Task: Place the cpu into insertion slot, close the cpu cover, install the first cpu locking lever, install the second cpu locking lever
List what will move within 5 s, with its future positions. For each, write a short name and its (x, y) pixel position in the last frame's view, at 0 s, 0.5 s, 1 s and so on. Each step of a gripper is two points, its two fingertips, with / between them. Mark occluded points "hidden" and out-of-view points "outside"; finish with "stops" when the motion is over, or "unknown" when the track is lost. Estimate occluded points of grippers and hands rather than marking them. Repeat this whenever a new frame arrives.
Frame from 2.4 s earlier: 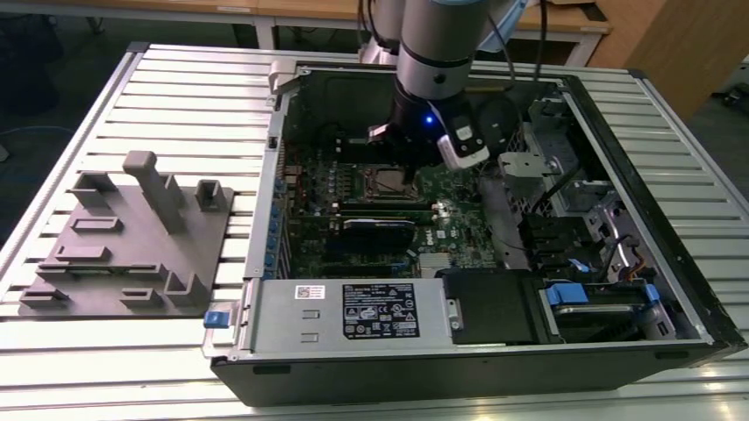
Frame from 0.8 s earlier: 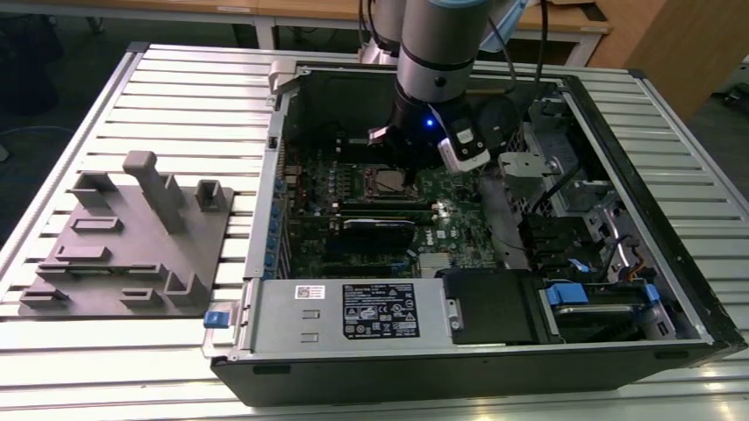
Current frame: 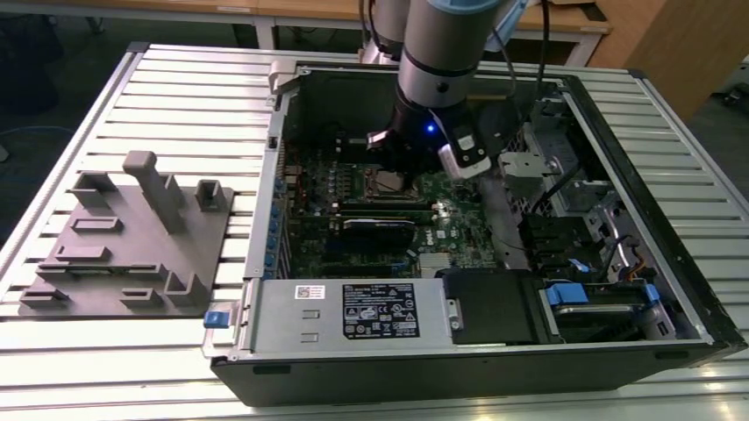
gripper: (405, 194)/(405, 194) (400, 196)/(400, 196) (393, 198)/(393, 198) (381, 199)/(381, 199) (376, 202)/(375, 202) stops

